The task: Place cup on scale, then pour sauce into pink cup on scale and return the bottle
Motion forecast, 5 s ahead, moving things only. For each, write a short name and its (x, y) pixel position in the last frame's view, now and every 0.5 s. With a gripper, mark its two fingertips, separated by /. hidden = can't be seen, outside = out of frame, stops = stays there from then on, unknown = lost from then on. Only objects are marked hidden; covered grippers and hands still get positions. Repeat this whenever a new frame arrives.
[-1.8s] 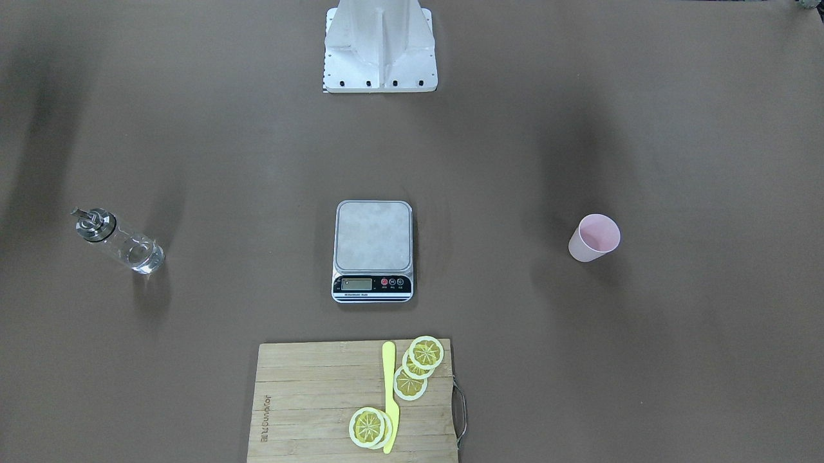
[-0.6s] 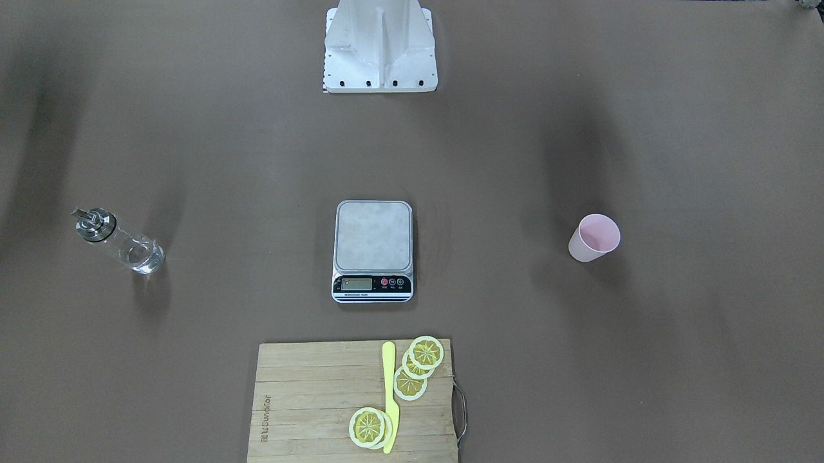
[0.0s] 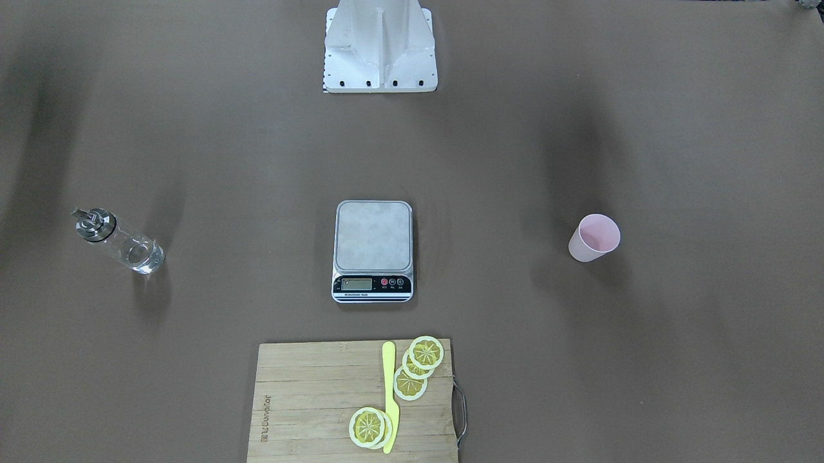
pink cup: (594, 238) (594, 238) (594, 238) (594, 238) (594, 238) (594, 238) (594, 238) (594, 238) (594, 238) (580, 234) (561, 228)
robot's left gripper: outside outside outside/(817, 152) (818, 174)/(773, 164) (738, 190)/(691, 185) (664, 208)/(619, 203) (639, 214)/(603, 210) (628, 224)/(597, 221) (630, 228)/(600, 227) (617, 230)/(602, 229) (602, 231)/(601, 231)

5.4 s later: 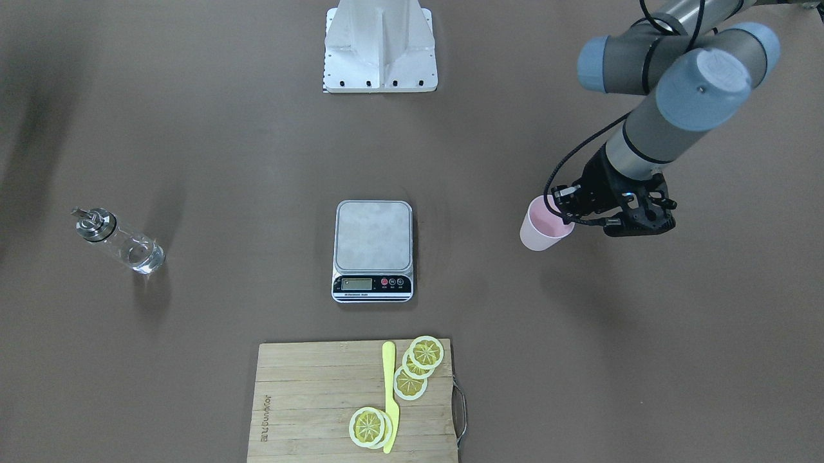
pink cup: (546, 224) (488, 223) (429, 222) (384, 221) (380, 221) stops
robot's left gripper: (566, 219)/(564, 219) (463, 189)/(461, 189) (395, 194)/(394, 195) (408, 216)/(407, 216) (400, 214)/(399, 214) (397, 213)/(395, 213) (411, 210)/(375, 210) (447, 184)/(396, 181) (530, 174)/(478, 166) (563, 180)/(511, 175) (577, 183)/(524, 180)
robot's right gripper: outside outside outside outside outside outside outside outside outside (50, 196)/(10, 225) (65, 197)/(19, 234)

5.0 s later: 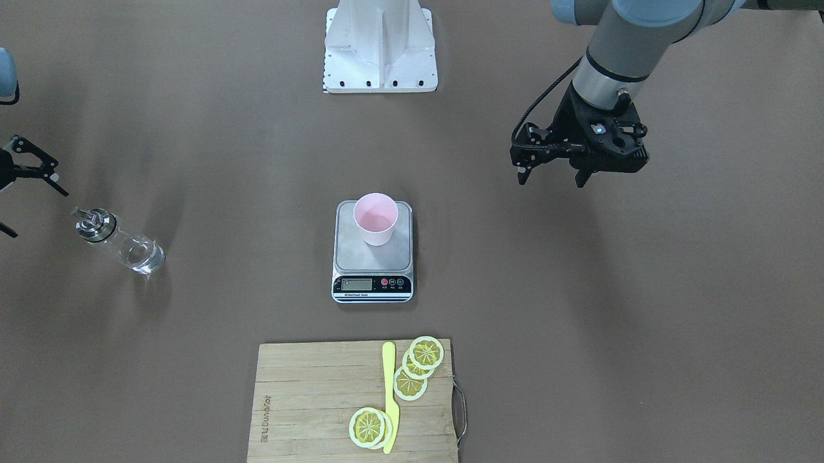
clear glass bottle with metal spout: (122, 242) (122, 242) (122, 242) (122, 242) (122, 242) (122, 242) (122, 242) (125, 240) (130, 236) (142, 241) (156, 248)
robot's right gripper: (65, 196)/(18, 233) (91, 215)/(48, 255) (115, 217)/(77, 256) (115, 216)/(77, 254) (110, 220)/(73, 257) (134, 217)/(100, 253) (141, 228)/(107, 263) (157, 235)/(123, 266) (164, 236)/(134, 264) (170, 240)/(143, 265) (184, 250)/(157, 276)

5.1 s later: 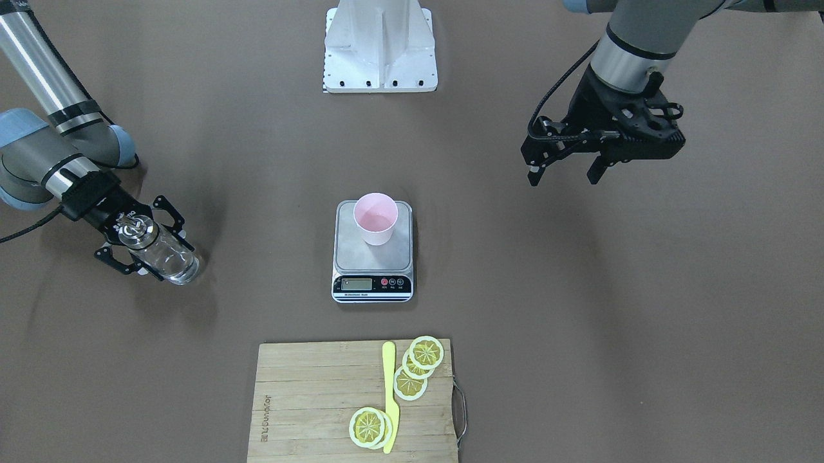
clear glass bottle with metal spout: (160, 250) (216, 248) (241, 233) (263, 216) (276, 209) (285, 206) (290, 205) (290, 206) (291, 207) (284, 208) (278, 210)
robot's left gripper: (588, 180)/(533, 181) (607, 181)/(554, 186) (627, 184)/(573, 190) (662, 193)/(606, 195) (702, 193)/(645, 194) (720, 190)/(665, 190) stops
robot's right gripper: (191, 254)/(164, 279) (243, 254)/(219, 281) (271, 243)/(247, 269) (279, 225)/(257, 250) (281, 215)/(260, 238) (287, 212)/(269, 235) (286, 208)/(270, 231) (283, 202)/(269, 226) (279, 207)/(266, 231) (265, 210)/(253, 233) (260, 208)/(250, 233)

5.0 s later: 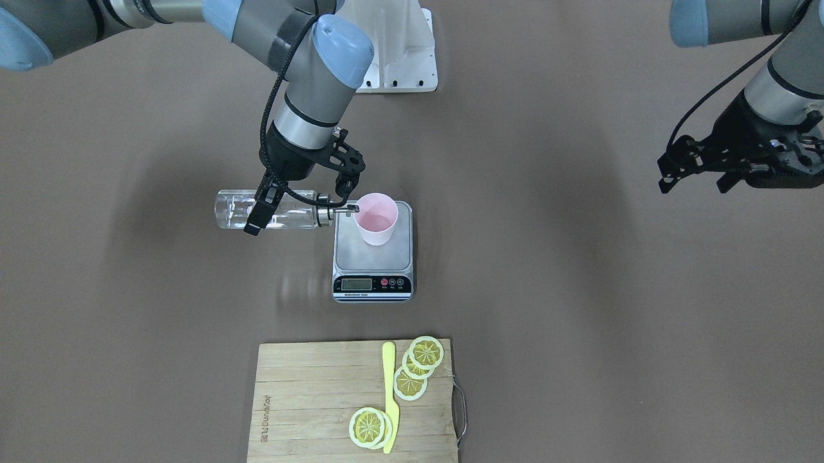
clear glass bottle with metal spout: (278, 210) (277, 208) (279, 207) (281, 206) (285, 207) (292, 211) (279, 215) (242, 218) (181, 226) (113, 235) (49, 243)
robot's left gripper: (718, 188)/(664, 188) (718, 188)/(664, 188) (718, 188)/(664, 188) (718, 188)/(664, 188) (717, 188)/(663, 188) (716, 187)/(662, 187) (715, 186)/(661, 186) (712, 186)/(658, 186) (711, 187)/(656, 187) (707, 186)/(652, 184) (700, 188)/(643, 185)
robot's right gripper: (260, 208)/(250, 233) (257, 207)/(249, 232) (264, 204)/(258, 229) (258, 205)/(254, 230) (265, 204)/(260, 228) (281, 213)/(275, 236) (275, 216)/(264, 241) (244, 221)/(227, 249) (182, 219)/(159, 250) (119, 217)/(87, 244) (87, 242)/(52, 267)

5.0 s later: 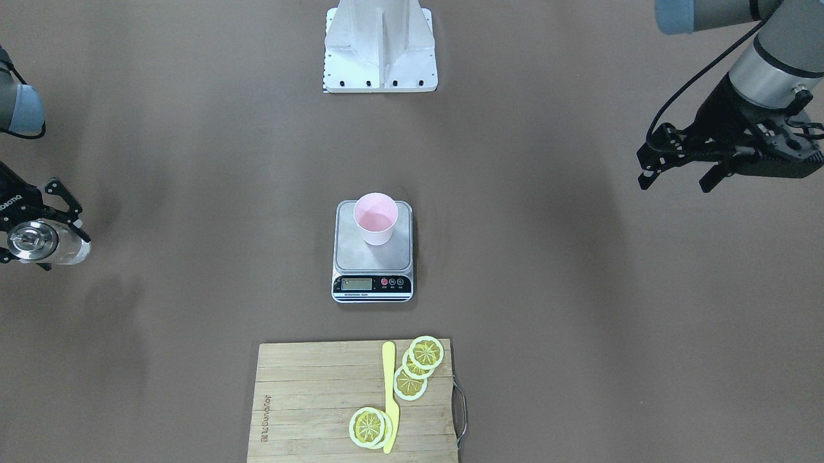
clear glass bottle with metal spout: (49, 243) (41, 247) (32, 251) (30, 252) (49, 247) (67, 242) (71, 239) stops
robot's left gripper: (701, 188)/(644, 185) (696, 188)/(638, 184) (680, 190)/(622, 184) (663, 192)/(605, 184) (658, 190)/(600, 182) (657, 188)/(599, 179) (655, 188)/(597, 178) (655, 188)/(596, 178) (654, 186)/(595, 178) (647, 183)/(590, 174) (645, 182)/(588, 174)
robot's right gripper: (88, 241)/(53, 266) (65, 248)/(29, 271) (53, 254)/(17, 277) (69, 255)/(35, 279) (101, 248)/(70, 272) (106, 243)/(77, 268) (107, 241)/(78, 265) (106, 239)/(77, 263) (97, 218)/(57, 252) (75, 194)/(35, 226) (43, 188)/(0, 218)

